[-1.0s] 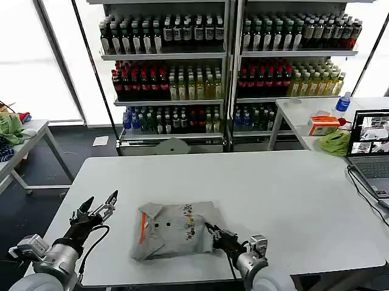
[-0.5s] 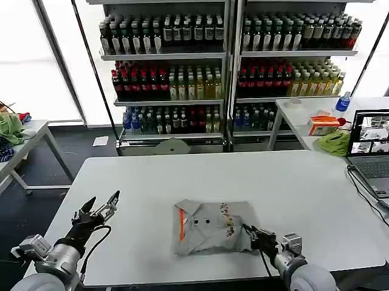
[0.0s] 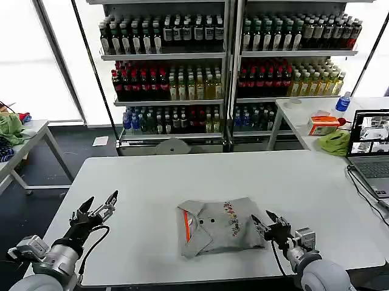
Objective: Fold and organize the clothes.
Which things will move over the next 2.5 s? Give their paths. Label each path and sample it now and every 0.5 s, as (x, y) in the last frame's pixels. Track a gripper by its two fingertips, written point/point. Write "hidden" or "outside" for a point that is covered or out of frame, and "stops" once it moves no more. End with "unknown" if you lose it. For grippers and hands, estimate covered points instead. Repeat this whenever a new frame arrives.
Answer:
robot's left gripper: (97, 197)/(117, 192) (96, 198)/(116, 193) (95, 201)/(115, 195) (94, 200)/(114, 194) (85, 198)/(108, 195) (82, 202)/(107, 201)
robot's right gripper: (249, 217)/(268, 212) (233, 206)/(252, 200) (224, 218)/(243, 211) (224, 203)/(244, 196) (249, 191)/(272, 185) (258, 206)/(282, 199)

